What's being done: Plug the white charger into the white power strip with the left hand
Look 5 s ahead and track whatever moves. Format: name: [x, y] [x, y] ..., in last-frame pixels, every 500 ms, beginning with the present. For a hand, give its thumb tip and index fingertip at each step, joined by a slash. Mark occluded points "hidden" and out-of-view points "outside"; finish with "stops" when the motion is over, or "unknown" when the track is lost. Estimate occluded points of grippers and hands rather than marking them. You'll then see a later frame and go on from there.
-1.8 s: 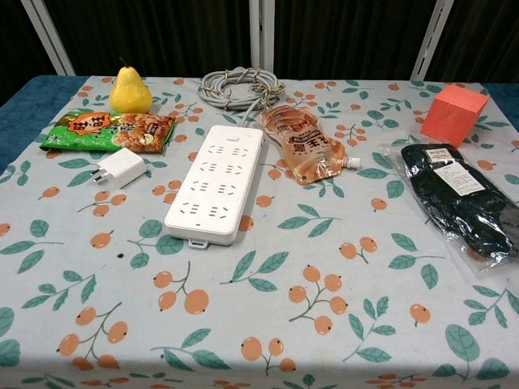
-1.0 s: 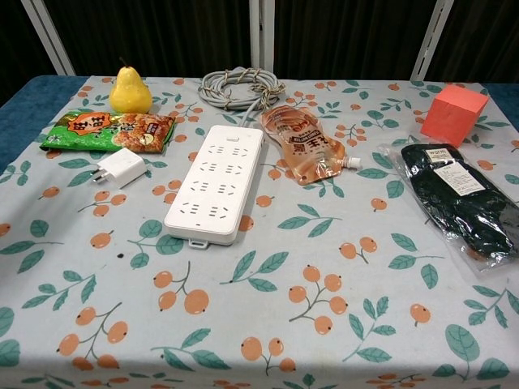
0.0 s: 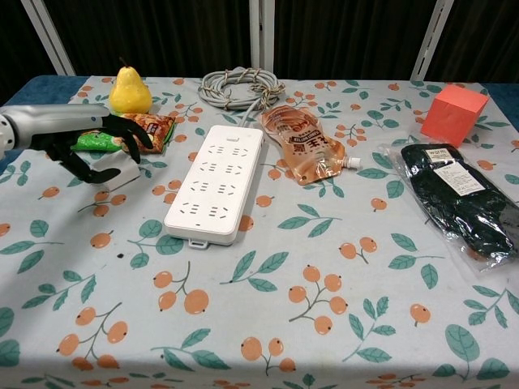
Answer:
white charger: [115, 170] [101, 174] [102, 177] [101, 184] [92, 196] [92, 187] [92, 187] [92, 187] [91, 188] [90, 182] [102, 167]
left robot hand: [120, 172]/[152, 148] [96, 189]/[131, 160] [90, 184]/[123, 155] [82, 185]/[113, 154] [70, 201]/[103, 168] [80, 203]/[109, 169] [88, 192]/[114, 162] [102, 192]/[118, 165] [109, 192]/[117, 174] [110, 184]/[112, 175] [112, 159]/[113, 151]

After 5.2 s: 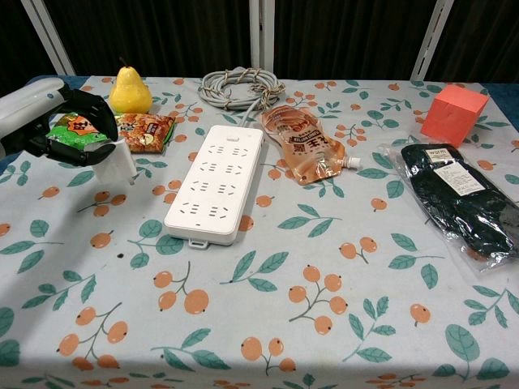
white charger: [111, 161] [105, 182] [96, 197] [96, 195] [96, 195] [96, 195] [95, 194] [94, 195] [121, 154] [181, 153] [189, 161]
left robot hand: [114, 147]/[115, 139] [108, 172]/[109, 164] [85, 188]/[87, 182] [82, 185]/[102, 142] [69, 200]/[83, 141] [87, 203]/[95, 173] [86, 199]/[93, 173] [94, 199]/[96, 175] [118, 159]/[124, 135] [178, 156]/[191, 134] [188, 164]/[202, 142]

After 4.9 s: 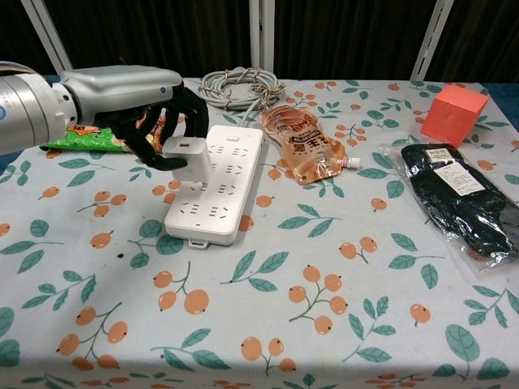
white charger: [188, 160] [191, 165] [189, 165] [186, 165] [184, 166] [187, 167] [194, 169] [187, 171] stops
left robot hand: [187, 163]/[201, 141] [190, 168]/[205, 146] [188, 167]/[202, 145] [184, 167]/[199, 146] [181, 168]/[198, 147] [185, 171]/[203, 149] [194, 176]/[212, 152] [190, 179]/[205, 158] [193, 182]/[210, 161] [191, 184]/[215, 161] [176, 155]/[211, 119]

